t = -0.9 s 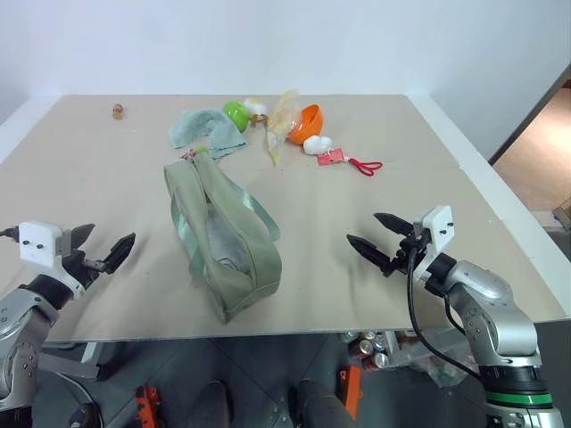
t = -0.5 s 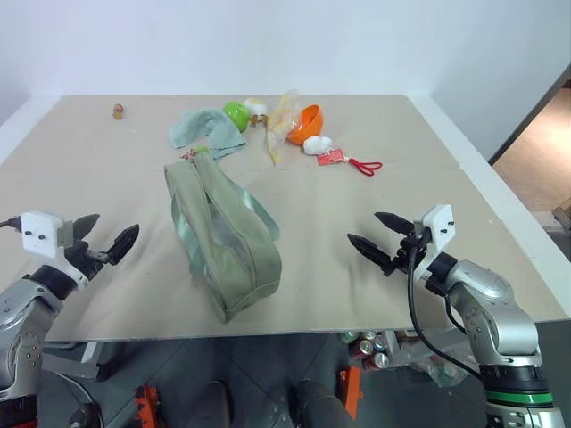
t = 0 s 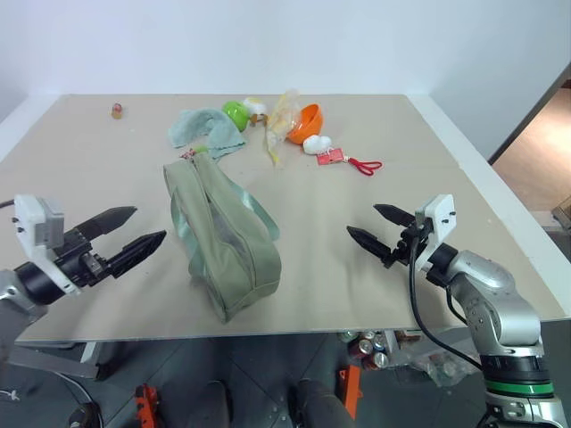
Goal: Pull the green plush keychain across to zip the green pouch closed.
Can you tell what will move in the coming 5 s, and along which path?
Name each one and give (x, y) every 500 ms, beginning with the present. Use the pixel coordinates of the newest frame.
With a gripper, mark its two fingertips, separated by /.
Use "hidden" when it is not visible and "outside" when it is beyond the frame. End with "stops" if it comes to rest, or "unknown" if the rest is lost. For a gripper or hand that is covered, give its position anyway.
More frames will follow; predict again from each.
green zippered pouch: (225, 237) (225, 237) (224, 237) (247, 233) (275, 221) (278, 221) (279, 221) (281, 223) (282, 218) stops
green plush keychain: (199, 153) (199, 153) (198, 153) (192, 172) (194, 186) (195, 187) (197, 188) (199, 188) (197, 196) (196, 194) (196, 190)
left gripper: (137, 208)/(166, 231) (174, 236)/(194, 278) (175, 235)/(197, 276) (185, 232)/(208, 272) (204, 230)/(224, 270) (217, 228)/(235, 271) (228, 227)/(242, 270) (226, 223)/(242, 265) (193, 198)/(215, 231) (187, 189)/(203, 211) (189, 185)/(197, 197)
right gripper: (373, 205)/(346, 226) (281, 222)/(266, 264) (270, 239)/(262, 256) (306, 223)/(303, 229) (348, 189)/(344, 202) (365, 184)/(352, 212) (359, 195)/(341, 229) (346, 217)/(340, 229) (344, 203)/(341, 210) stops

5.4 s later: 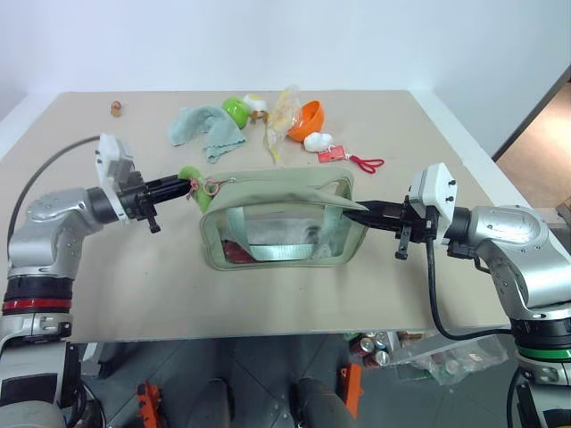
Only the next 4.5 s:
green zippered pouch: (282, 218) (283, 218) (283, 218) (281, 217) (278, 217) (283, 219) (288, 221) (291, 215) (293, 206) (295, 197)
green plush keychain: (195, 186) (258, 172) (264, 174) (256, 177) (253, 178) (259, 181) (266, 182) (300, 170) (354, 150) (407, 130)
left gripper: (191, 181)/(192, 185) (253, 157)/(254, 164) (261, 147)/(270, 175) (224, 160)/(243, 199) (199, 189)/(219, 216) (218, 206)/(226, 214) (227, 207)/(232, 210) (231, 201)/(235, 204) (233, 194)/(237, 197) (235, 186)/(238, 190)
right gripper: (345, 204)/(342, 212) (346, 204)/(342, 212) (346, 203)/(342, 211) (343, 201)/(339, 209) (340, 199)/(337, 207) (331, 155)/(320, 192) (291, 149)/(280, 196) (301, 156)/(295, 189) (356, 141)/(351, 162) (411, 127)/(408, 135)

